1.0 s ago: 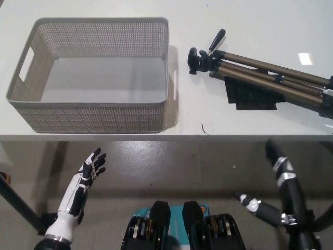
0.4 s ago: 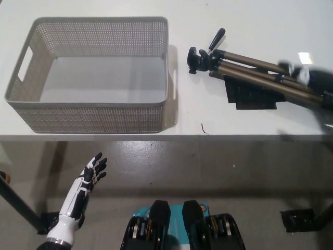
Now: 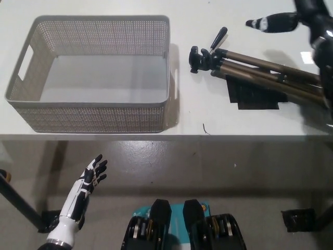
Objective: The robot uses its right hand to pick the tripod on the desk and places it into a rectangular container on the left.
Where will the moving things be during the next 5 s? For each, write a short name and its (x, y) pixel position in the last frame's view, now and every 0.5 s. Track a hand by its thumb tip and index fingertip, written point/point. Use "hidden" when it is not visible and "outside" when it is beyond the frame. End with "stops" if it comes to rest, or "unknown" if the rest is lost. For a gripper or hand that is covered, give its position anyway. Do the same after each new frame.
bronze and black folded tripod: (273, 78) (273, 78) (273, 78) (275, 81) (275, 82) (273, 68) (271, 40) (272, 22) (240, 7) (157, 5) (134, 34)
left robot hand: (90, 169)/(101, 155) (90, 174)/(102, 160) (92, 176)/(104, 160) (93, 176)/(105, 161) (93, 175)/(106, 160) (93, 175)/(106, 160) (94, 176)/(106, 162) (93, 179)/(106, 164) (95, 184)/(108, 170) (97, 188)/(110, 174) (103, 189)/(116, 175)
right robot hand: (246, 23)/(289, 0) (236, 71)/(231, 21) (243, 81)/(237, 34) (253, 99)/(256, 61) (254, 96)/(268, 66) (251, 76)/(265, 51) (246, 36)/(258, 16) (243, 9)/(254, 1) outside (83, 6)/(96, 0) (106, 38)/(104, 2)

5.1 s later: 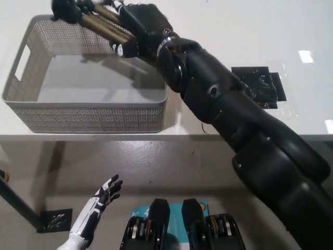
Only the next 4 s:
bronze and black folded tripod: (133, 42) (130, 74) stops
left robot hand: (104, 189)/(118, 175) (109, 185)/(122, 171) (110, 185)/(124, 171) (110, 186)/(123, 172) (109, 185)/(123, 172) (108, 172)/(122, 158) (106, 160)/(121, 146) (104, 156)/(118, 142) (102, 155)/(117, 140)
right robot hand: (112, 46)/(106, 2) (113, 39)/(117, 0) outside outside (273, 166)/(320, 109) (248, 201)/(290, 151) (238, 203)/(273, 156) (233, 201)/(263, 152) (226, 199)/(255, 148)

